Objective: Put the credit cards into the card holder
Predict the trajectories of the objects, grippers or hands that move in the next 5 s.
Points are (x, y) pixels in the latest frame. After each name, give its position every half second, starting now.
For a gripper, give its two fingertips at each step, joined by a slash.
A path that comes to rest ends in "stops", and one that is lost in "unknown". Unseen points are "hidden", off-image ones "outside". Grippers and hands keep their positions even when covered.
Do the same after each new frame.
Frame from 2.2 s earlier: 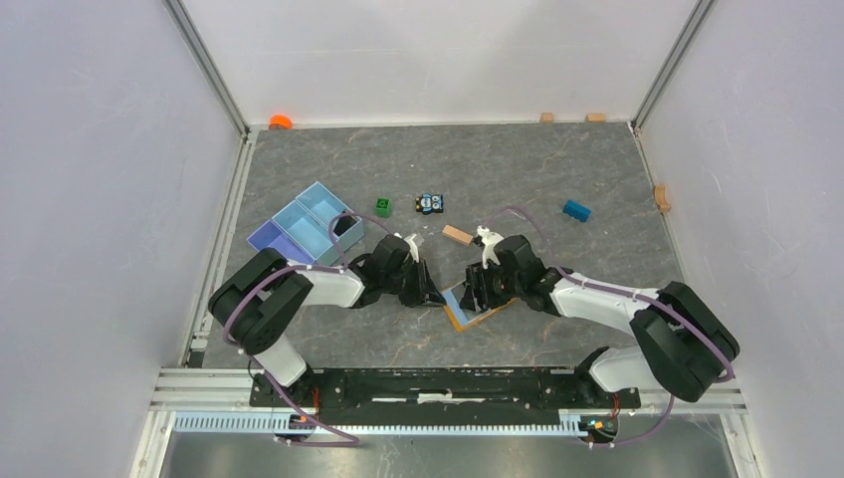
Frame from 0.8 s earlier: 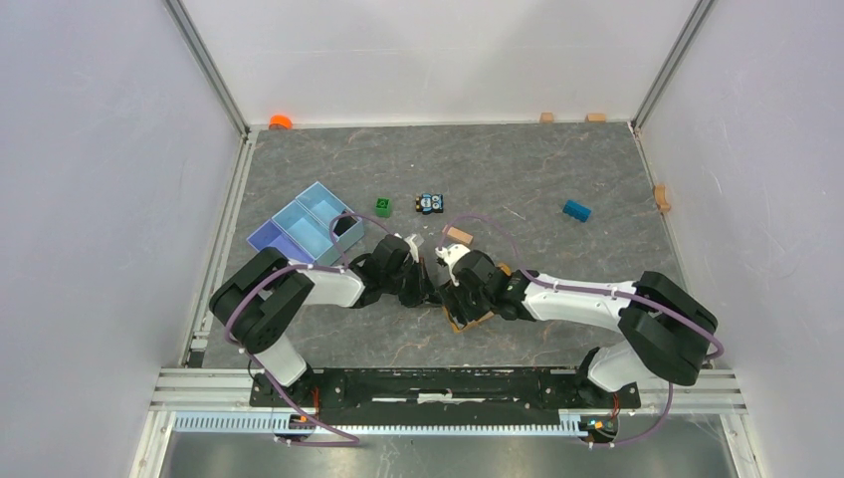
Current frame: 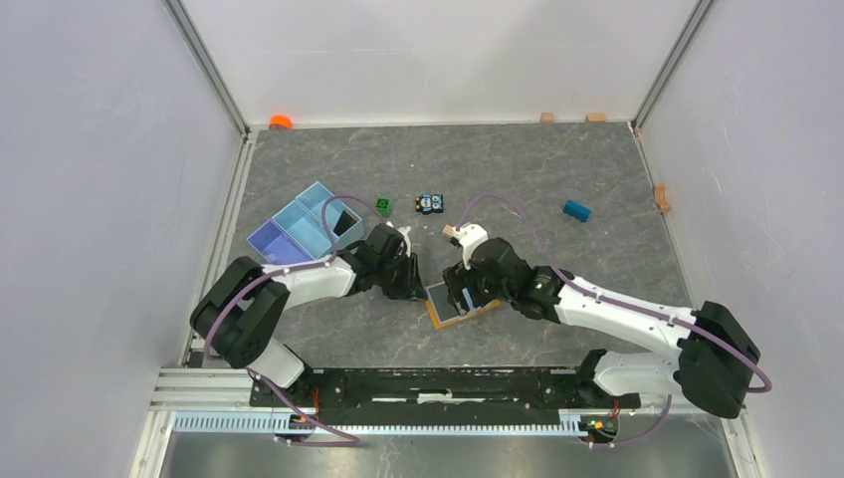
black credit card: (344, 223) hidden hidden (343, 225) (354, 218) (359, 215) (360, 214) (358, 212) (359, 212) (389, 233) (433, 289)
blue compartment tray: (306, 230) (305, 235) (309, 237) (313, 239) (321, 235) (326, 233) stops
robot's left gripper: (420, 297)/(425, 297) (374, 236)/(405, 231) (338, 219)/(370, 209) (341, 225)/(369, 216) (351, 219)/(376, 210) (357, 215)/(376, 208) (363, 207)/(373, 203) (360, 201)/(360, 201) (342, 204)/(342, 204) (375, 216)/(375, 216) (433, 285)/(433, 285)
robot's right gripper: (450, 297)/(474, 280) (476, 270)/(503, 256) (479, 285)/(505, 271) (481, 291)/(506, 276) (480, 293)/(505, 279) (479, 294)/(503, 281) (478, 293)/(503, 280) (478, 293)/(502, 281) (477, 290)/(501, 277) (471, 276)/(492, 257) (451, 303)/(455, 291)

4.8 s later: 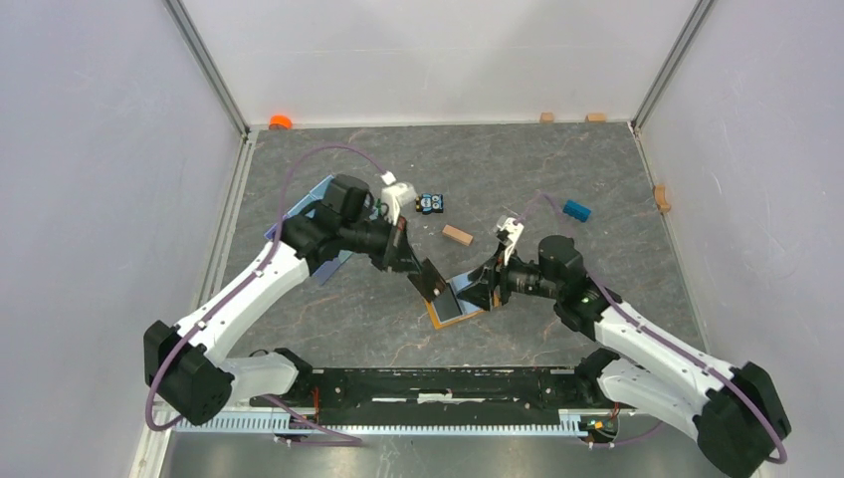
black credit card: (427, 280) (440, 301) (446, 289) (445, 285) (443, 291) (444, 296) stops
robot's left gripper: (422, 267)/(422, 267) (438, 290)/(438, 290) (437, 281)/(445, 289) (442, 287)/(442, 287) (442, 291)/(442, 291) (444, 296)/(444, 296) stops
robot's right gripper: (457, 293)/(467, 277) (450, 302)/(450, 301) (453, 293)/(453, 293) (453, 292)/(459, 281) (484, 284)/(503, 275) (484, 291)/(494, 286) (485, 293)/(489, 291) (491, 292)/(492, 292) stops

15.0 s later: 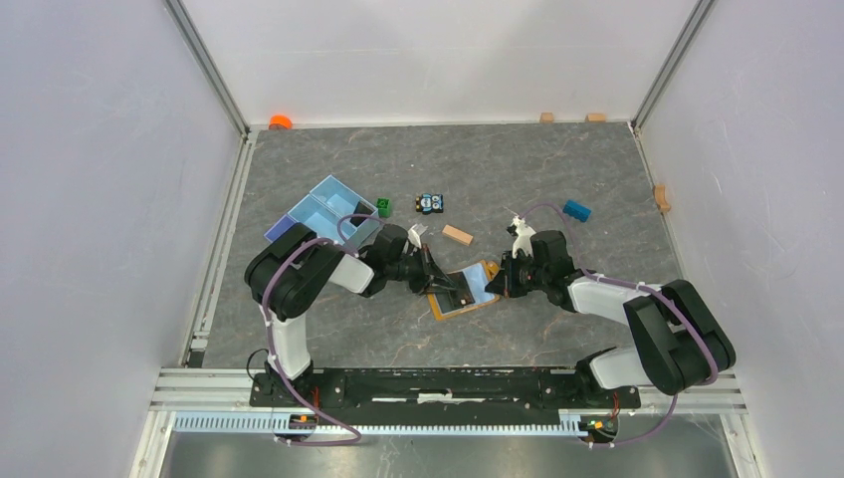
orange card holder: (466, 290) (466, 290) (466, 290) (466, 290) (466, 290) (467, 289) (467, 288) (468, 288) (472, 289) (478, 290) (483, 290)
black credit card: (458, 290) (459, 289) (458, 290) (460, 289) (465, 287) (468, 287) (469, 287) (472, 287) (477, 287) (484, 287) (490, 287)
robot's left gripper: (456, 288)/(456, 288) (456, 288)/(456, 288) (455, 288)/(455, 288) (458, 288)/(458, 288) (462, 287)/(462, 287) (467, 285)/(467, 285) (448, 284)/(454, 282) (458, 285)/(459, 285) (467, 284)/(467, 284) (474, 284)/(475, 283) (450, 289)/(463, 287)
robot's right gripper: (490, 287)/(490, 287) (490, 287)/(490, 287) (490, 287)/(490, 287) (490, 287)/(490, 287) (490, 287)/(490, 287) (492, 287)/(492, 287) (493, 287)/(493, 287) (493, 288)/(495, 287) (497, 288)/(497, 288) (500, 289)/(500, 289) (508, 290)/(508, 290)

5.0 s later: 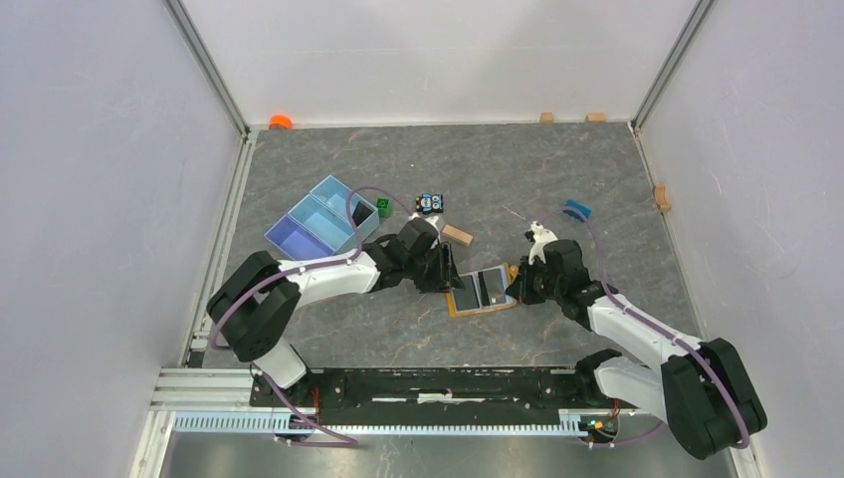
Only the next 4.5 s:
robot's right gripper: (509, 290)/(509, 290) (500, 288)/(501, 288) (493, 287)/(495, 287) stops

